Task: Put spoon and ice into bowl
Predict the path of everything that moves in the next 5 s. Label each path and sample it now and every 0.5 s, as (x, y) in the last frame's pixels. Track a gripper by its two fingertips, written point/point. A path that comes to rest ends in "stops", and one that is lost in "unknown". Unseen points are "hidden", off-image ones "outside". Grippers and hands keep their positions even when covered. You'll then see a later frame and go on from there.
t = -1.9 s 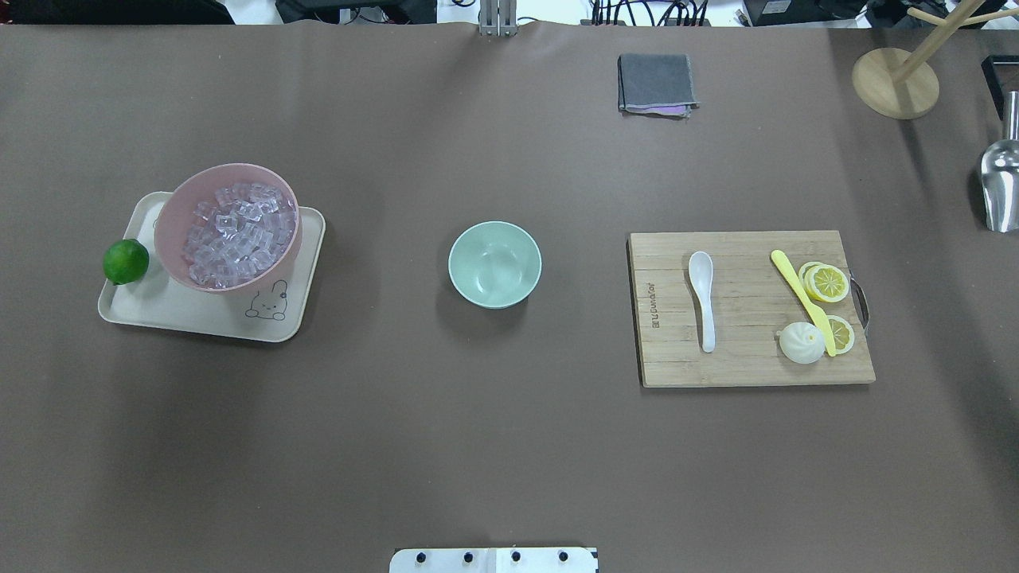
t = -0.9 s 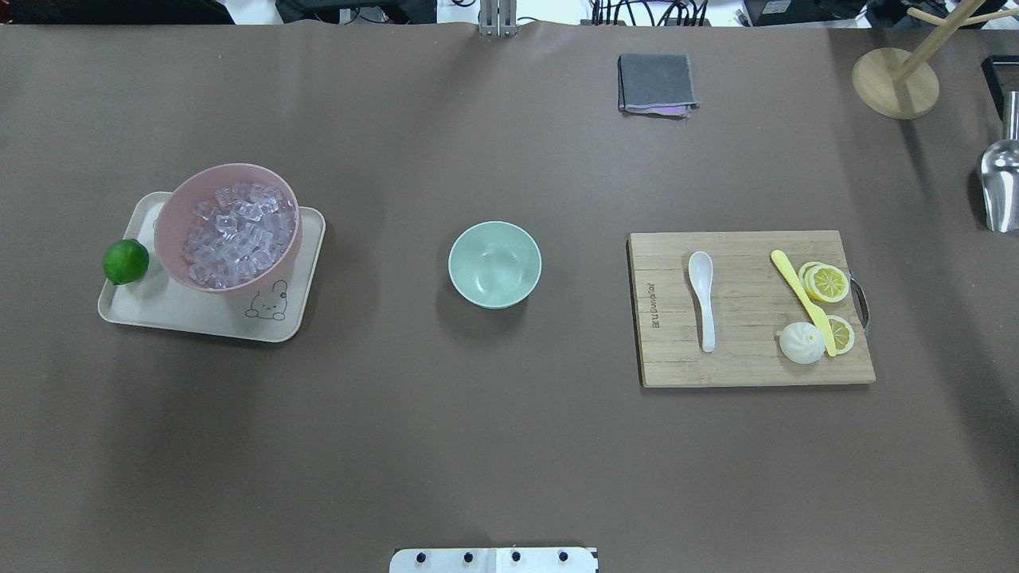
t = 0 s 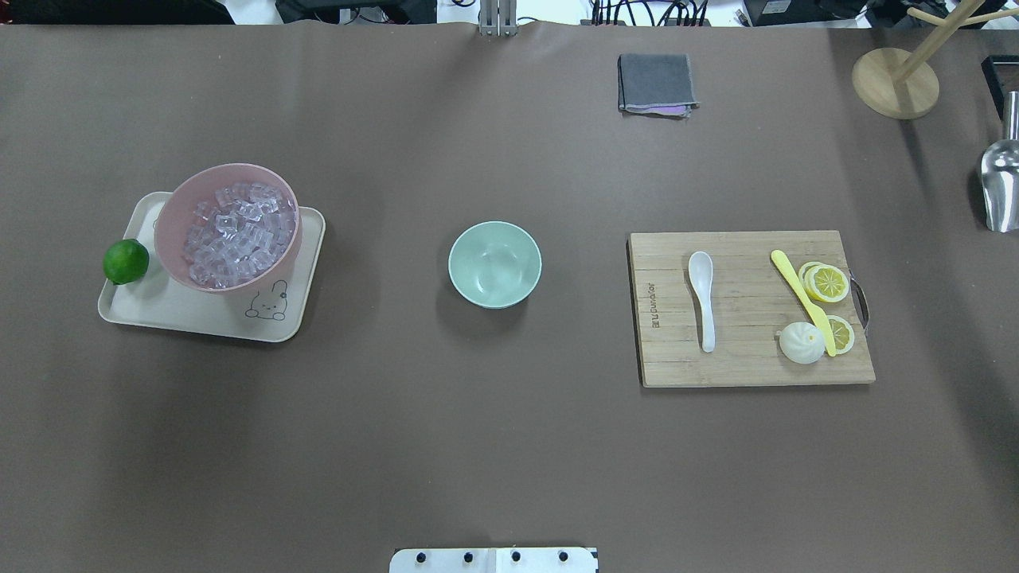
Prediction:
robot's left gripper: outside outside outside outside outside outside (85, 124)/(136, 147) (162, 146)/(220, 155) (193, 179)/(248, 187) (193, 198)/(230, 204) (202, 214)/(239, 219)

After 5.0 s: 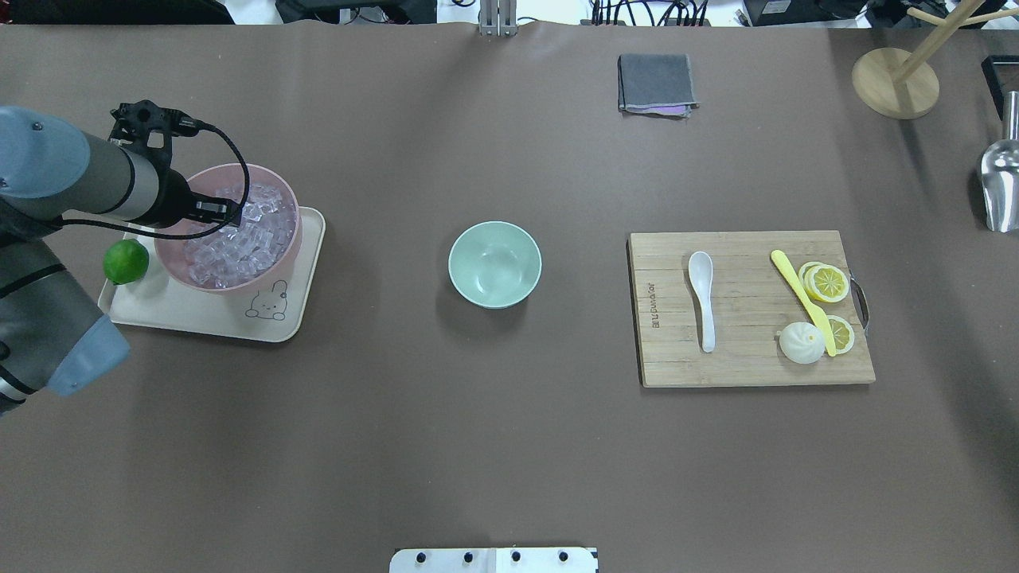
clear ice cube: (229, 215) (229, 215) (229, 215) (229, 215) (229, 215) (229, 215) (229, 215) (229, 211) (219, 176) (255, 139) (305, 126)
robot's left gripper: (202, 214)/(240, 219) (205, 217)/(239, 222) (206, 217)/(239, 222) (208, 217)/(241, 222) (207, 218)/(239, 223) (210, 218)/(240, 223) (215, 219)/(236, 222) (218, 213)/(235, 216) (210, 173)/(228, 176) (242, 135)/(261, 137) (292, 121)/(310, 122)
robot's right gripper: outside outside outside outside outside outside outside outside outside (1006, 210)/outside (855, 210)/(917, 211)

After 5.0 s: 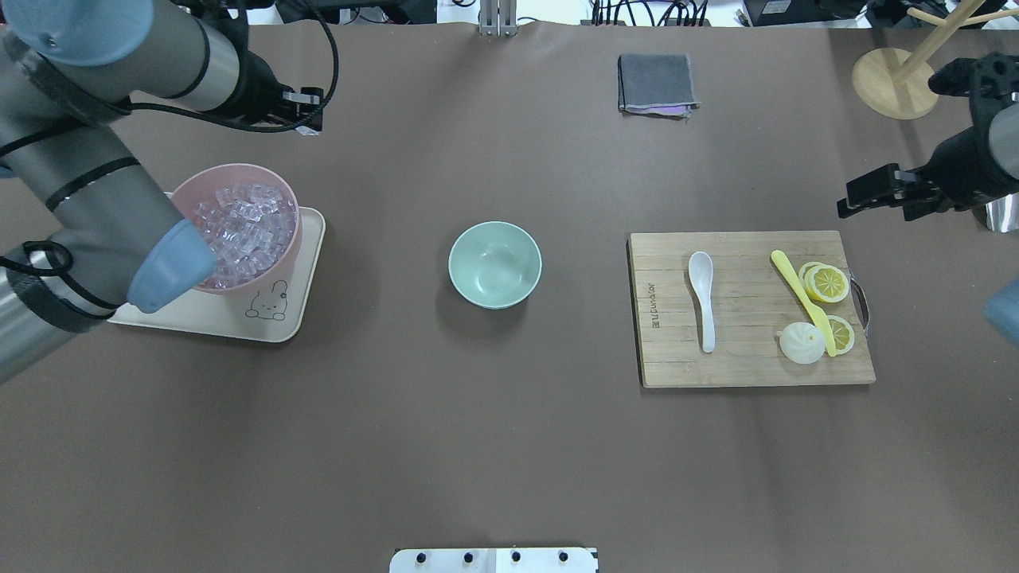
clear ice cube: (309, 126) (408, 163) (478, 175) (489, 193) (489, 194) (493, 203) (503, 226) (511, 248) (497, 264) (484, 279) (484, 279)
white spoon: (702, 296) (702, 296) (702, 296) (702, 296) (701, 296) (698, 289) (697, 272) (693, 255) (665, 242) (635, 232) (575, 246)
robot's left gripper: (299, 123)/(318, 123) (395, 160)/(413, 157) (459, 184)/(477, 182) (465, 197)/(482, 195) (464, 199)/(481, 197) (465, 200)/(482, 198) (474, 219)/(491, 218) (489, 251)/(507, 250) (471, 248)/(524, 246) (369, 167)/(429, 177) (170, 65)/(230, 90)
robot's right gripper: (846, 210)/(908, 212) (741, 246)/(803, 250) (694, 292)/(751, 293) (687, 309)/(739, 307) (683, 306)/(726, 304) (698, 305)/(710, 304) (702, 285)/(713, 285) (690, 268)/(701, 268) (668, 256)/(679, 257) (620, 242)/(632, 242) (545, 248)/(557, 249)

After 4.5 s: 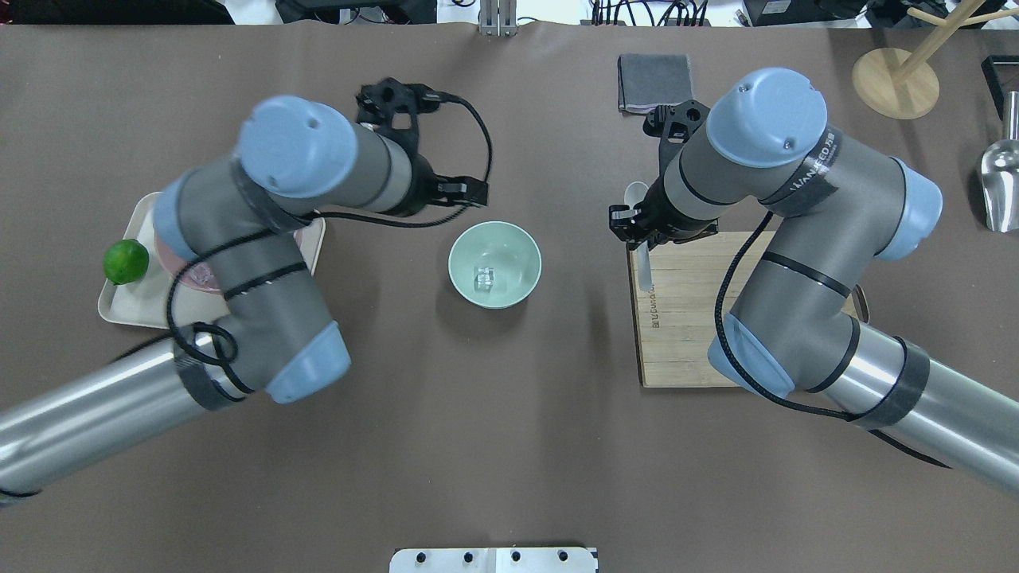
white spoon: (640, 231) (580, 245) (521, 259) (487, 271) stops
robot's left gripper: (385, 176)/(444, 184) (187, 73)/(247, 97) (34, 16)/(98, 43) (14, 16)/(77, 42) outside/(46, 38) outside outside outside outside outside outside
robot's right gripper: (625, 242)/(637, 243) (552, 247)/(564, 248) (489, 260)/(501, 261) (476, 269)/(504, 272) (501, 254)/(565, 257) (717, 232)/(783, 221) (864, 189)/(934, 178) (945, 191)/outside outside outside outside

